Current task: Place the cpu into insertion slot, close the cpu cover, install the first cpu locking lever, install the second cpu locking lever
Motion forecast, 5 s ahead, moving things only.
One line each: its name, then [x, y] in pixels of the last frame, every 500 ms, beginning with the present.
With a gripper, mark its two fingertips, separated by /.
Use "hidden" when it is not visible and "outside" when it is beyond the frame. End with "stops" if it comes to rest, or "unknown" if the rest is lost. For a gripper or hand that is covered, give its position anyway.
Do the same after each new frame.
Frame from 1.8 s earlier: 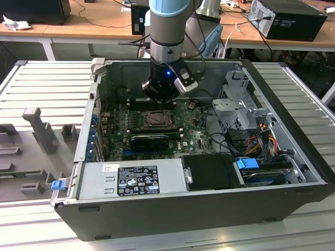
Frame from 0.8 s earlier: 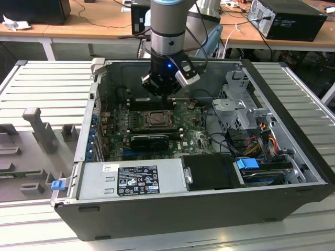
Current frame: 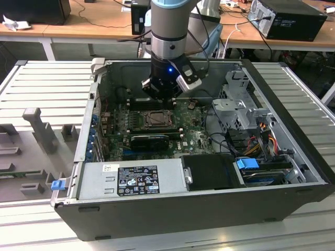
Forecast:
gripper: [165, 108]/[164, 108] [165, 111]/[165, 111] [165, 112]/[165, 112] [165, 113]/[165, 113] [165, 112]/[165, 112] [165, 115]/[165, 115] [164, 118]/[164, 118] [165, 120]/[164, 120] [164, 121]/[164, 121] [159, 121]/[159, 121] [154, 124]/[154, 124]

